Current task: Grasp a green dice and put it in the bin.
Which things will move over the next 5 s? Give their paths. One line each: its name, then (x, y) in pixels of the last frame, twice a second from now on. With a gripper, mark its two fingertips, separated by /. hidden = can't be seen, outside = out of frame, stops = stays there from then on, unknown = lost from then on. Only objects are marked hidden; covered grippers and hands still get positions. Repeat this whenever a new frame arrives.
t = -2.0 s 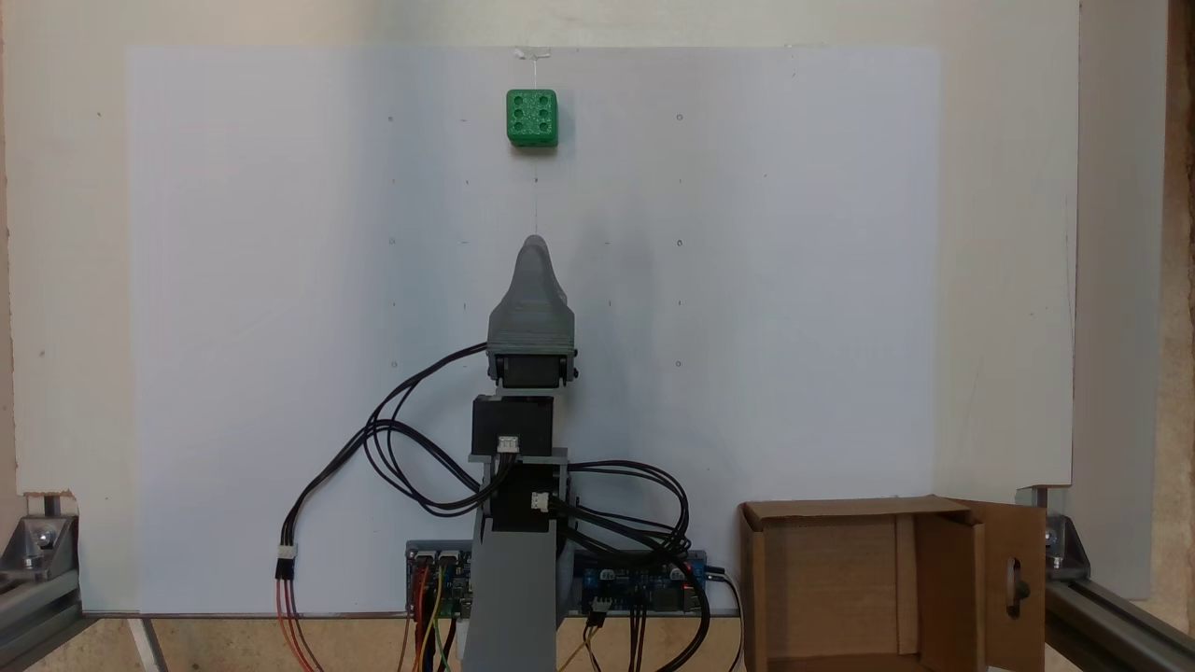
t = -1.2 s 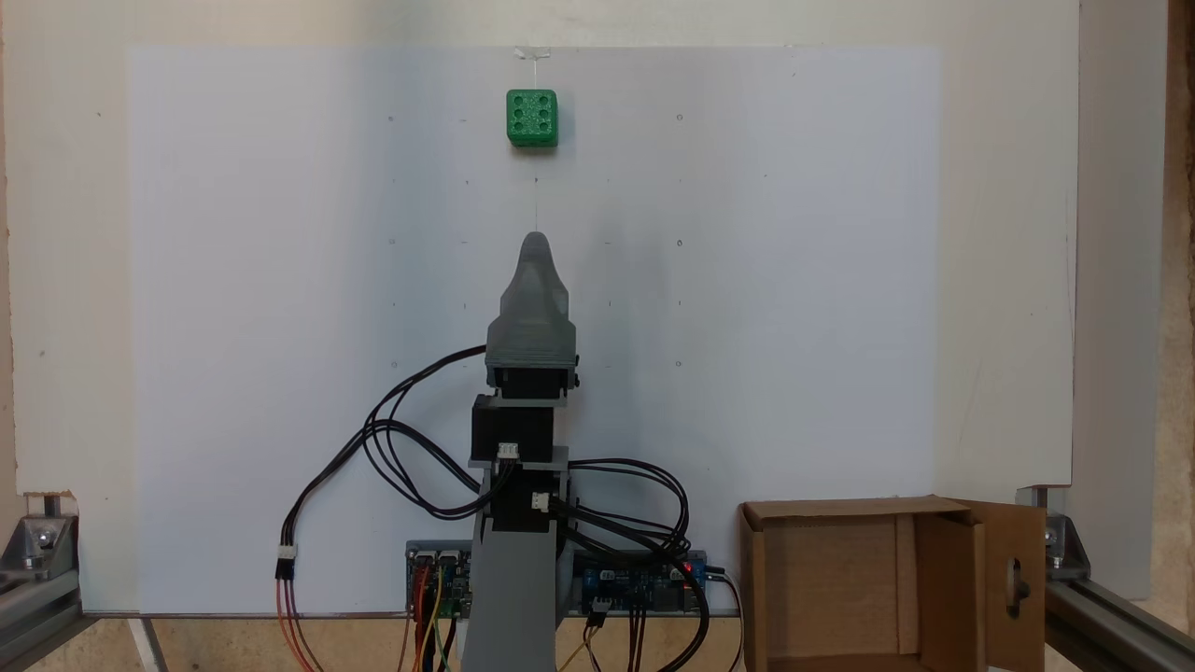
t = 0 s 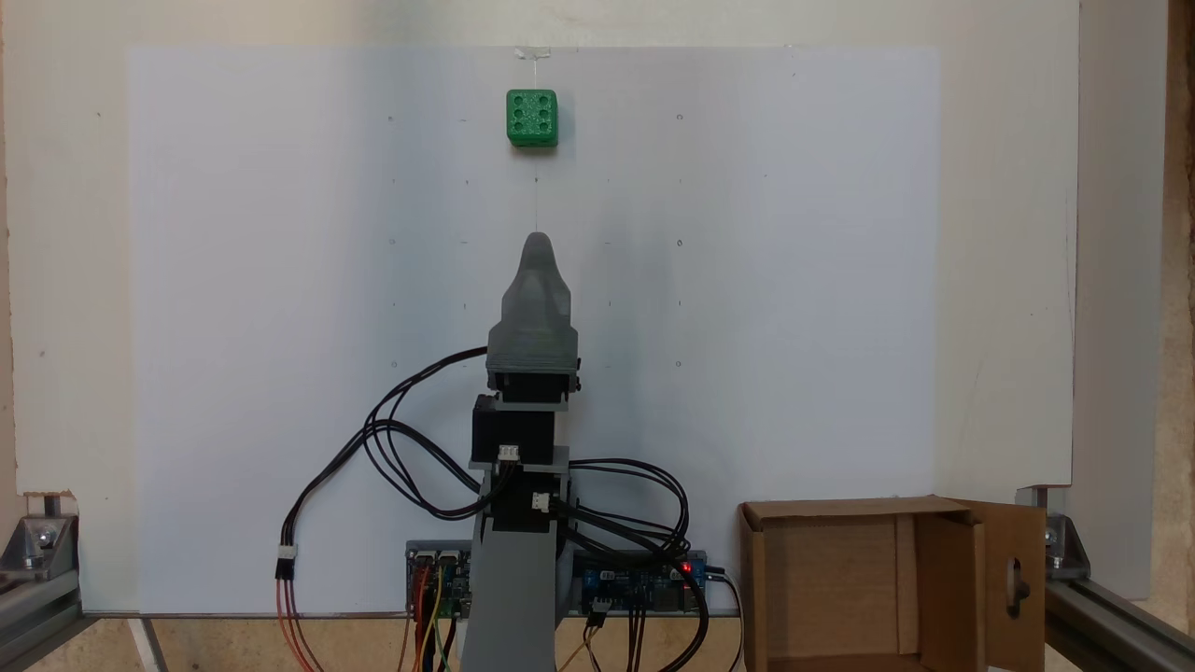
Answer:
gripper: (531, 281)/(533, 260) (555, 193)/(552, 222) (512, 184)/(515, 246) (509, 154)/(510, 239) (514, 61)/(513, 151) (523, 49)/(519, 137) (534, 59)/(527, 142) (544, 61)/(531, 141) (546, 53)/(531, 133) (547, 62)/(533, 139) (541, 62)/(528, 138)

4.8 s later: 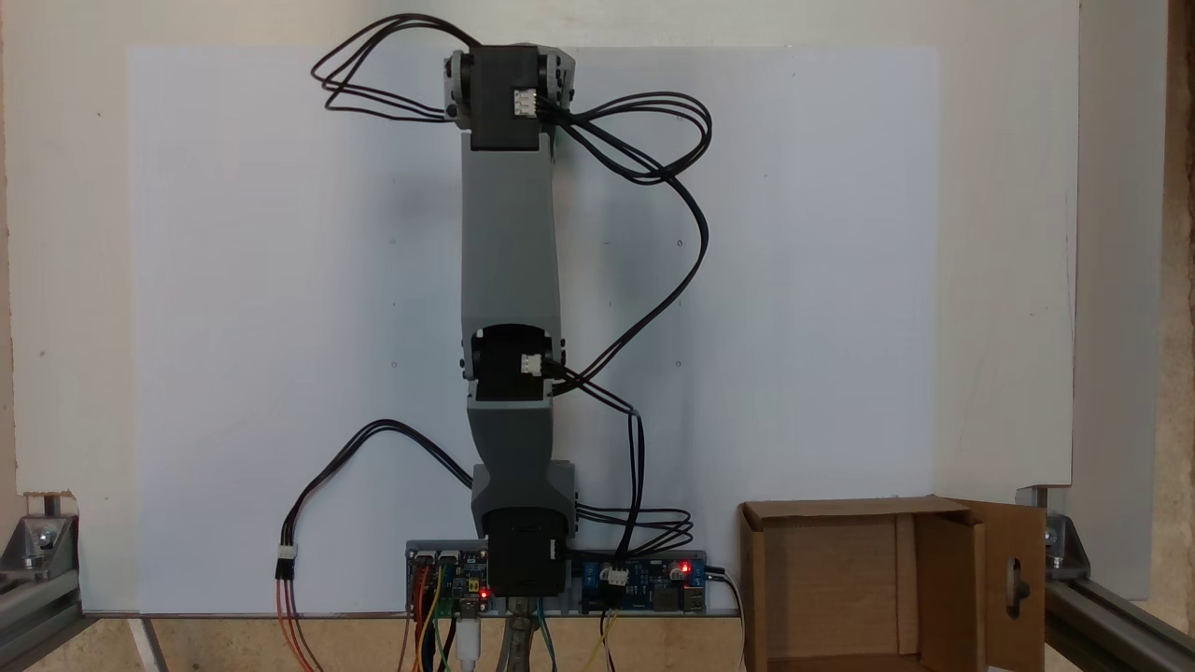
gripper: (543, 63)/(530, 140) (541, 57)/(528, 133) (541, 59)/(528, 135) (542, 63)/(529, 137) (543, 62)/(531, 135) (543, 68)/(531, 139) (541, 68)/(529, 138) (540, 69)/(529, 138) (544, 67)/(532, 137) (544, 79)/(534, 137) (539, 102)/(533, 137)

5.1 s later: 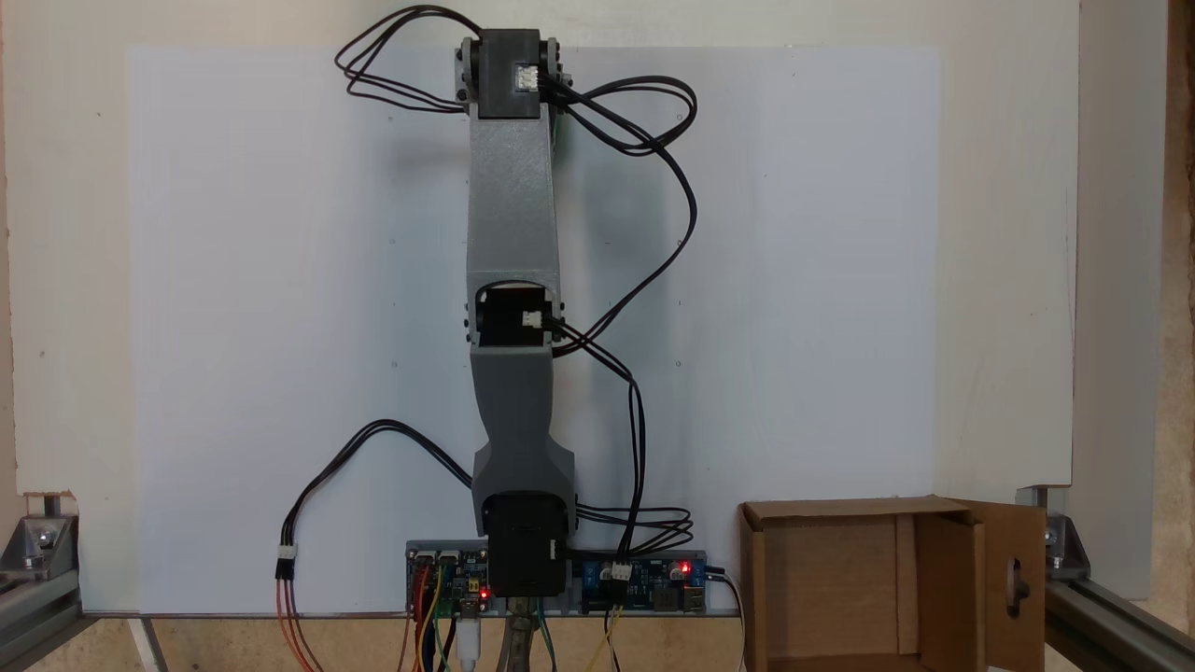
green dice: (532, 118) hidden hidden hidden hidden hidden (861, 549) (861, 564) (867, 577) hidden (861, 625)
gripper: (539, 102)/(533, 137) (534, 110)/(528, 148) (509, 176)/(505, 220) (593, 163)/(578, 205) (694, 172)/(669, 210) (848, 296)/(808, 319) (944, 541)/(894, 545) (916, 552)/(872, 557) (922, 613)/(878, 611) (947, 619)/(875, 615) (964, 373)/(875, 395)

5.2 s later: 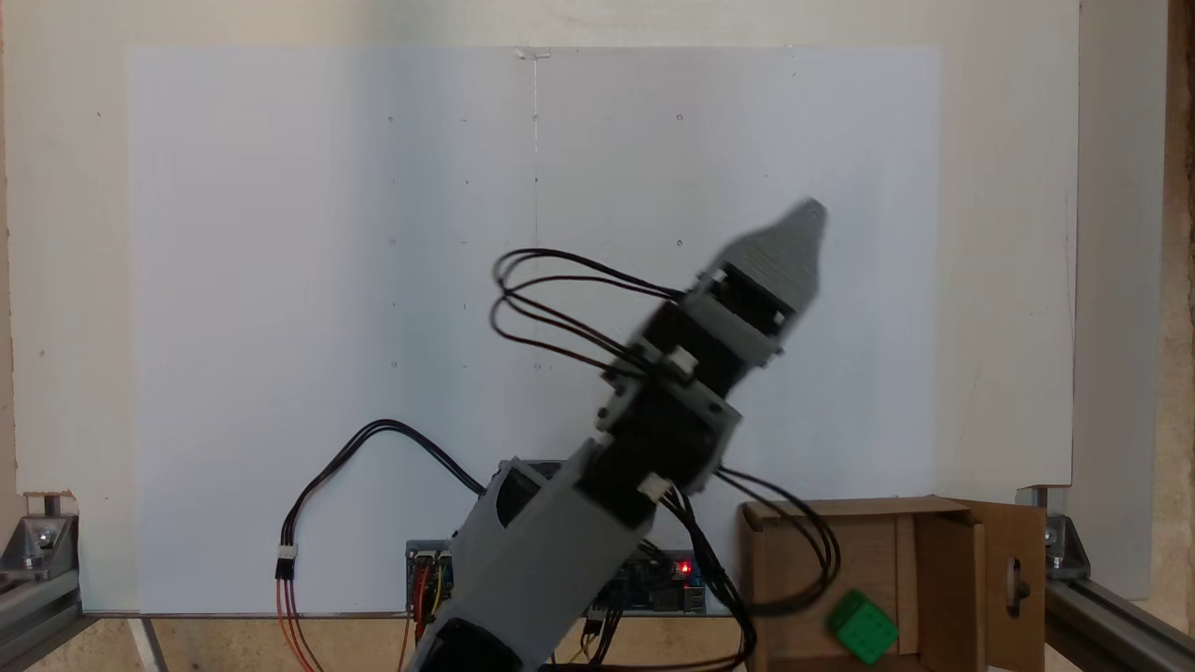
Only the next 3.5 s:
gripper: (836, 205)/(774, 262) (495, 97)/(501, 169) (546, 143)/(544, 184) (548, 176)/(549, 186) (545, 236)/(546, 226) (543, 275)/(545, 258) (535, 275)/(537, 258) (508, 275)/(512, 258)

